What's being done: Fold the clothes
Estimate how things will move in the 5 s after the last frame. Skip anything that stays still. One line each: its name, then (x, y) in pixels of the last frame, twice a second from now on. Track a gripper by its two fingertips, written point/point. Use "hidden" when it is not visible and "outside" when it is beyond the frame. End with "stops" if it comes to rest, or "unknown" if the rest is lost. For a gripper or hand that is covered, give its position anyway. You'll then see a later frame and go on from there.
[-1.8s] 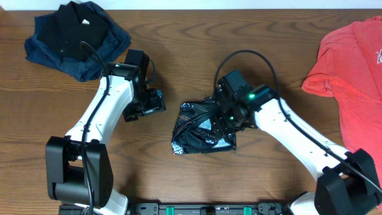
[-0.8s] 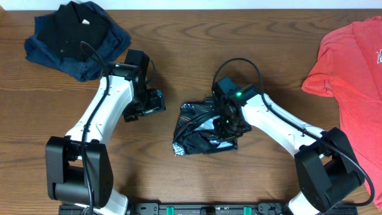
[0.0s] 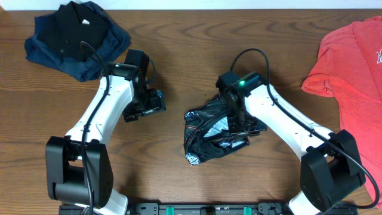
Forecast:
black patterned shirt: (216, 130) (216, 130) (216, 130) (216, 130) (218, 130) (220, 131) (221, 132) (221, 134) (221, 135) (222, 134) (226, 129)
robot's right gripper: (243, 136)/(249, 136) (224, 129)/(242, 127) (214, 133)/(232, 128) (226, 138)/(228, 137) (247, 137)/(247, 137) (247, 135)/(268, 135) (211, 123)/(234, 116) (201, 137)/(220, 131) (205, 132)/(211, 130) (215, 124)/(215, 124) (222, 115)/(222, 115)

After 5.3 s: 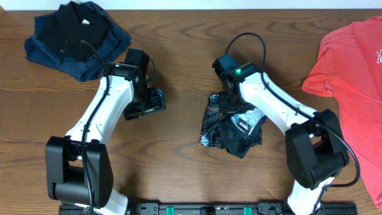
black patterned shirt: (233, 124) (233, 124) (233, 124) (233, 124) (235, 126) (235, 128) (235, 128) (235, 128) (235, 128) (246, 127) (247, 127)
robot's left gripper: (138, 116)/(161, 109) (138, 115)/(161, 109) (139, 115)/(161, 108) (139, 115)/(161, 108) (139, 115)/(161, 108) (138, 116)/(161, 109) (161, 104)/(182, 101) (184, 112)/(202, 109) (208, 122)/(224, 119) (225, 119)/(240, 120) (216, 108)/(233, 105)
robot's right gripper: (231, 110)/(236, 110) (240, 118)/(253, 118) (220, 121)/(236, 118) (228, 129)/(228, 129) (241, 132)/(241, 132) (246, 135)/(251, 134) (237, 117)/(267, 120) (245, 109)/(278, 114) (257, 113)/(291, 118) stops

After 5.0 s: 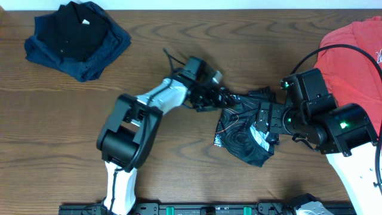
black patterned shirt: (247, 127) (249, 128) (253, 129) (242, 112) (204, 78) (155, 54) (121, 39) (103, 33) (87, 31) (79, 31) (77, 32)
robot's left gripper: (214, 107)/(231, 103) (219, 103)/(237, 101) (237, 112)/(241, 112) (234, 104)/(235, 104) (179, 65)/(179, 65) (132, 41)/(133, 41) (101, 12)/(102, 12) (73, 13)/(74, 13) (50, 14)/(51, 14) (37, 27)/(46, 22) (23, 48)/(47, 33)
robot's right gripper: (257, 115)/(292, 119) (257, 115)/(292, 119) (257, 115)/(291, 120) (258, 118)/(292, 122) (259, 120)/(293, 124) (259, 123)/(294, 126) (259, 123)/(294, 127) (259, 123)/(294, 127) (259, 122)/(293, 127) (257, 122)/(291, 127) (255, 123)/(288, 128)

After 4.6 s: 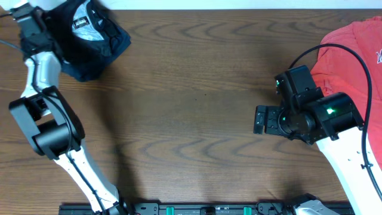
robot's left gripper: (29, 31)/(40, 24) (27, 48)/(51, 33) (28, 43)/(58, 22) (56, 101)/(90, 85) (92, 154)/(127, 148) (116, 159)/(149, 168) (121, 161)/(153, 174) stops
robot's right gripper: (256, 122)/(290, 127) (254, 122)/(288, 127) (236, 113)/(266, 115) (232, 138)/(267, 133) (245, 114)/(284, 109) (224, 104)/(262, 89) (228, 86)/(270, 72) (237, 108)/(277, 93) (239, 108)/(278, 92) (282, 101)/(319, 99) (283, 111)/(317, 110)

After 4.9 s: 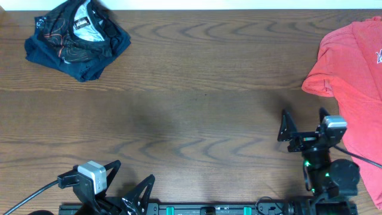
robot's left gripper: (121, 160)/(153, 174) (121, 161)/(153, 174) (121, 161)/(153, 174) (121, 160)/(153, 174) (121, 161)/(153, 174) (121, 148)/(153, 161) (109, 123)/(136, 119) (107, 123)/(134, 118) stops
robot's right gripper: (284, 110)/(318, 109) (284, 114)/(316, 114) (285, 118)/(316, 121) stops

